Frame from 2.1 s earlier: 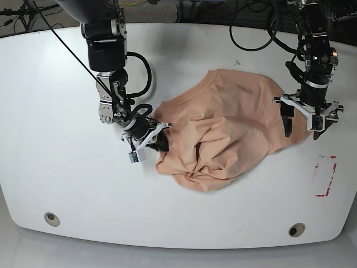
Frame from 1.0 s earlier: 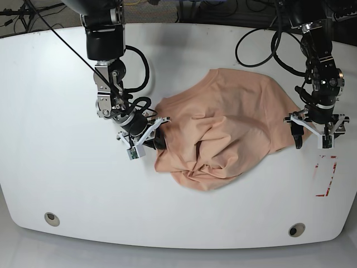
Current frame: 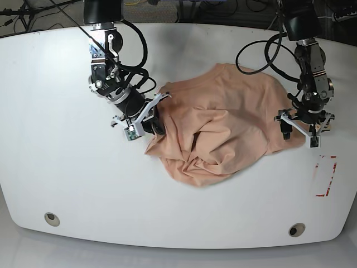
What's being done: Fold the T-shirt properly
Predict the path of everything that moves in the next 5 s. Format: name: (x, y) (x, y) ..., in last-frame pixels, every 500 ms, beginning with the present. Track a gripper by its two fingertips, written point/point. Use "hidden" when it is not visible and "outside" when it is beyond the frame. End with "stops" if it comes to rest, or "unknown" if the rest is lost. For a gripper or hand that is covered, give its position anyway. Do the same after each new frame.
peach T-shirt: (222, 123) (217, 121) (215, 121) stops
robot's left gripper: (310, 142)/(289, 143) (313, 139)/(291, 139) (311, 138)/(289, 138) (298, 135)/(277, 134) (298, 140)/(279, 140) (298, 140)/(279, 139) (289, 141)/(271, 138) (281, 133)/(269, 131) (280, 131)/(274, 130) (281, 131)/(280, 131) (285, 136)/(285, 135)
robot's right gripper: (162, 135)/(161, 135) (154, 139)/(153, 140) (150, 141)/(149, 142) (150, 138)/(149, 139) (150, 137)/(149, 138) (150, 137)/(149, 137) (150, 137)/(148, 137) (149, 137)/(148, 138) (148, 137)/(147, 138) (147, 138)/(146, 139) (145, 145)/(144, 146)

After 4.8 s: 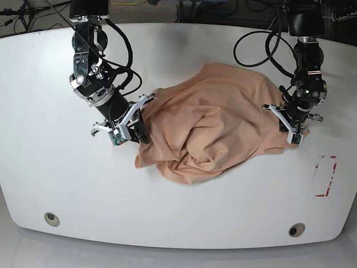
peach T-shirt: (214, 122) (212, 122) (208, 126) (203, 128) stops
robot's left gripper: (283, 135)/(283, 135) (294, 142)/(292, 142) (294, 151)/(291, 151) (297, 165)/(296, 165) (281, 175)/(277, 174) (277, 172)/(259, 171) (278, 174)/(262, 175) (280, 188)/(264, 190) (268, 172)/(253, 173) (266, 169)/(251, 170) (256, 169)/(242, 170)
robot's right gripper: (146, 143)/(145, 143) (146, 150)/(144, 150) (143, 181)/(142, 181) (145, 181)/(143, 182) (160, 168)/(159, 169) (152, 177)/(151, 177) (149, 175)/(148, 175) (149, 173)/(148, 174) (150, 172)/(149, 173) (150, 171)/(149, 171) (150, 169)/(149, 169)

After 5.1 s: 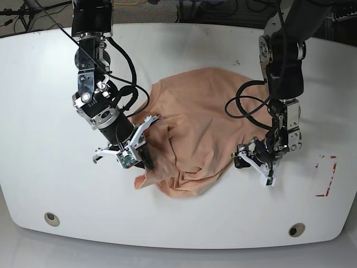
peach T-shirt: (202, 128) (202, 128) (202, 128) (202, 128) (201, 127) (201, 125) (201, 133) (207, 148) (213, 163) (221, 186) (229, 211)
robot's left gripper: (253, 169)/(239, 170) (241, 169)/(227, 169) (236, 167)/(223, 168) (231, 164)/(224, 164) (230, 163)/(229, 163) (236, 163)/(235, 162) (244, 179)/(243, 179) (269, 187)/(268, 187) (289, 208)/(288, 207) (297, 236)/(297, 236) outside
robot's right gripper: (150, 168)/(149, 169) (152, 166)/(151, 167) (152, 165)/(151, 166) (152, 166)/(150, 166) (151, 166)/(150, 166) (151, 171)/(150, 172) (140, 183)/(139, 183) (141, 188)/(140, 189) (137, 204)/(136, 205) (122, 237)/(121, 237) (106, 265)/(104, 265)

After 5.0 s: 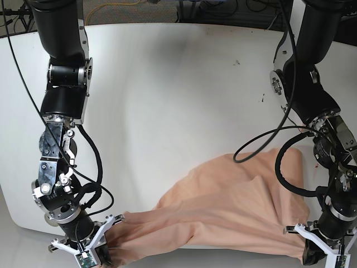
peach T-shirt: (229, 211) (230, 219) (243, 230) (190, 211) (136, 201) (111, 197) (112, 193) (115, 192) (118, 190) stops
robot's left gripper: outside outside outside outside outside (340, 267)/(339, 267) (310, 234)/(309, 234) (305, 206)/(304, 206) (299, 190)/(298, 190) (258, 176)/(245, 174) (228, 184)/(206, 175)
robot's right gripper: (106, 265)/(104, 265) outside outside outside outside (90, 264)/(88, 264) (96, 229)/(94, 229) (103, 254)/(101, 255) (99, 242)/(98, 243) (101, 230)/(100, 230) (96, 239)/(94, 239)

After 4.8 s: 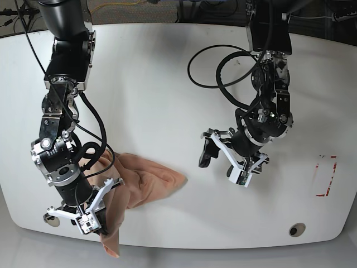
robot's left gripper: (231, 180)/(207, 173) (227, 188)/(199, 177) (197, 170)/(171, 156) (195, 166)/(172, 155) (203, 170)/(181, 162) (196, 177)/(173, 170) (170, 174)/(149, 162) (187, 184)/(165, 176) (189, 190)/(167, 182) (185, 177)/(170, 172) (187, 180)/(185, 180)
robot's right gripper: (103, 235)/(102, 236) (100, 241)/(99, 242) (103, 231)/(102, 231) (110, 227)/(109, 227) (109, 226)/(108, 227) stops

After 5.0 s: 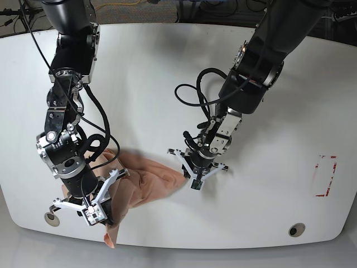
peach T-shirt: (119, 185) (119, 185) (118, 178) (118, 176) (117, 176) (117, 177) (117, 177) (117, 177) (118, 179) (129, 181) (152, 179)
robot's left gripper: (187, 180)/(185, 180) (193, 187)/(176, 181) (209, 178)/(187, 170) (212, 178)/(190, 170) (208, 179)/(185, 171) (201, 177)/(176, 167) (202, 176)/(176, 171) (204, 176)/(178, 172) (203, 178)/(177, 175) (264, 165)/(239, 162) (314, 158)/(289, 160)
robot's right gripper: (108, 224)/(107, 225) (109, 223)/(107, 224) (110, 173)/(109, 173) (111, 184)/(110, 184) (99, 196)/(97, 197) (99, 197)/(98, 198) (102, 200)/(100, 200) (102, 199)/(100, 199) (132, 203)/(130, 203) (161, 215)/(160, 216) (205, 213)/(204, 214)

